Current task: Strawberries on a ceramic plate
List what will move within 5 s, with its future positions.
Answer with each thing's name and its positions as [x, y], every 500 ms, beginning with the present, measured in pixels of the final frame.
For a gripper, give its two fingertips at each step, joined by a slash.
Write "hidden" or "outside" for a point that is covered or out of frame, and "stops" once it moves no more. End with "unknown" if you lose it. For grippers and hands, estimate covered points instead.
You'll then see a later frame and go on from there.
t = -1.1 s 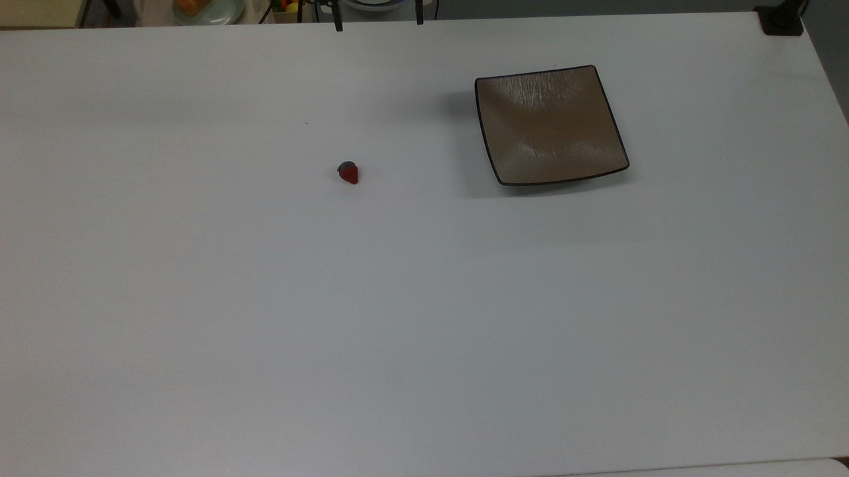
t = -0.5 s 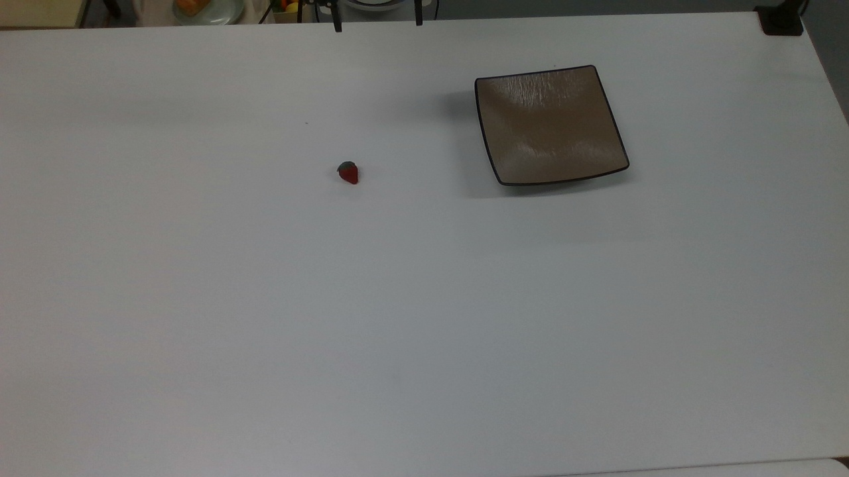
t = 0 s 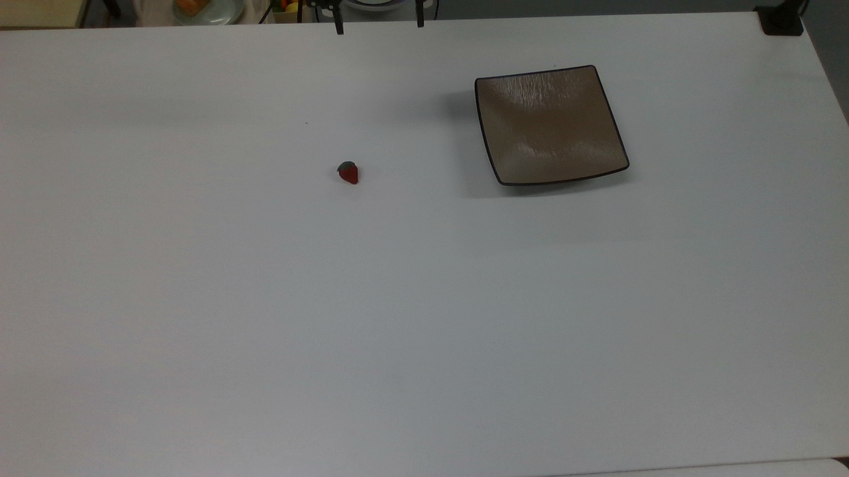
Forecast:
red strawberry: [349, 172] [349, 172] [349, 172] [349, 172] [349, 172] [349, 172] [349, 172] [349, 173] [347, 151] [362, 97] [433, 55]
gripper: [343, 33]/[415, 27] [348, 58]/[411, 30] [351, 70]/[411, 41] [336, 107]/[391, 79] [328, 137]/[380, 111] [329, 165]/[378, 140] [329, 181]/[374, 157] [343, 181]/[363, 170] [344, 171]/[359, 163] [343, 100]/[360, 91] [429, 61]/[447, 51]

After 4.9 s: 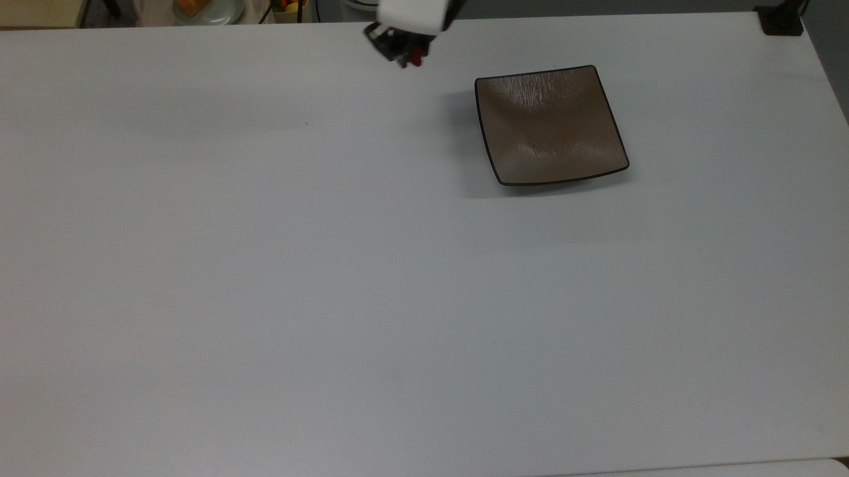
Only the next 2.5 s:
red strawberry: [414, 56] [495, 52] [535, 100] [553, 128] stops
gripper: [405, 64]/[423, 54] [487, 58]/[505, 50] [540, 108]/[558, 102] [549, 133]/[566, 129] [538, 136]/[582, 126] [519, 114]/[582, 110]

